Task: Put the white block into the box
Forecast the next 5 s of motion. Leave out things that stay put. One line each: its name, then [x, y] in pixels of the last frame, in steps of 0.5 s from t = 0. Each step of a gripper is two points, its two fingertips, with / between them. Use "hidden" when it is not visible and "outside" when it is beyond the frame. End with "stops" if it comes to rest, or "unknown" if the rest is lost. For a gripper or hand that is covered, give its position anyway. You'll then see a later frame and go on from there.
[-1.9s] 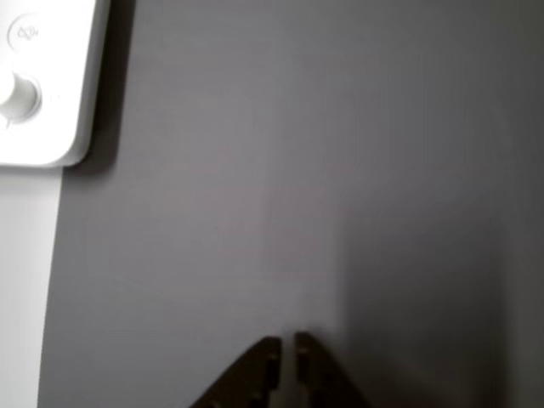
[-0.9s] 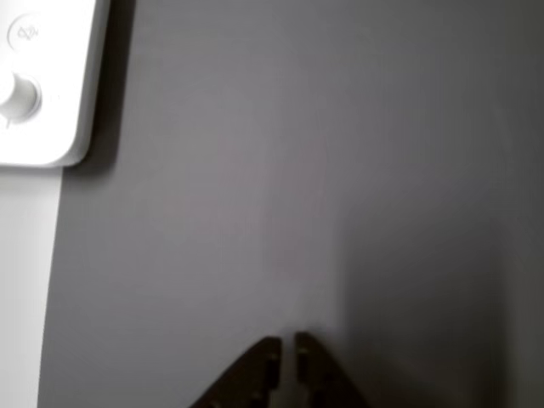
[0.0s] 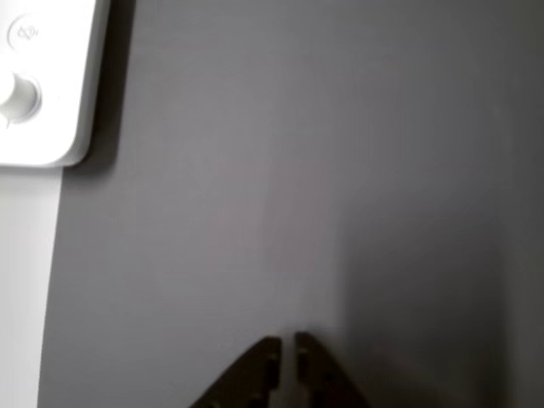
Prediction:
white block: hidden hidden hidden hidden hidden hidden hidden [320, 23] [281, 87] [281, 157] [275, 198]

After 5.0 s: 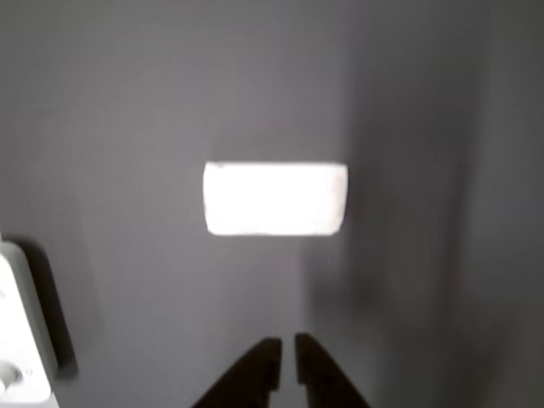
white block: [275, 198] [270, 252] [269, 273] [267, 285] [265, 286] [254, 283] [246, 273] [243, 263] [243, 255] [239, 251] [220, 252]
black gripper: [275, 340]/[301, 335] [275, 340]/[301, 336] [274, 340]/[301, 336] [274, 340]/[302, 337] [275, 341]/[302, 336] [275, 341]/[302, 336] [275, 341]/[302, 336] [275, 341]/[302, 336] [275, 342]/[301, 336] [232, 337]/[301, 335] [149, 337]/[300, 333]

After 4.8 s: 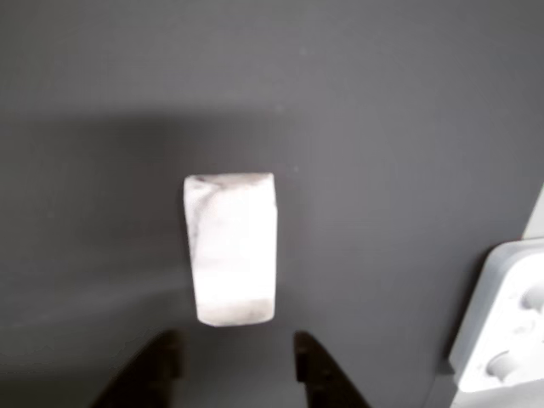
white block: [232, 248] [201, 258] [170, 269] [166, 280] [162, 297] [167, 309] [191, 316] [222, 317] [225, 319] [235, 321] [245, 320]
black gripper: [175, 331]/[300, 333] [110, 344]/[300, 333] [45, 357]/[300, 333] [47, 356]/[300, 333] [54, 353]/[300, 333] [72, 347]/[300, 333] [104, 338]/[300, 333] [135, 332]/[300, 333] [152, 330]/[300, 333] [175, 330]/[302, 333] [189, 332]/[306, 333]

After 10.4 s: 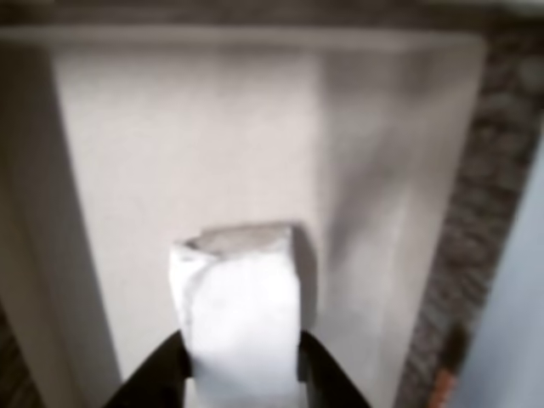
white block: [239, 320] [226, 313] [210, 276] [296, 262] hidden hidden hidden hidden hidden hidden hidden
black gripper: [181, 331]/[303, 333] [75, 348]/[300, 333] [71, 349]/[300, 333] [212, 341]/[301, 334] [269, 339]/[301, 335] [272, 339]/[301, 335] stops

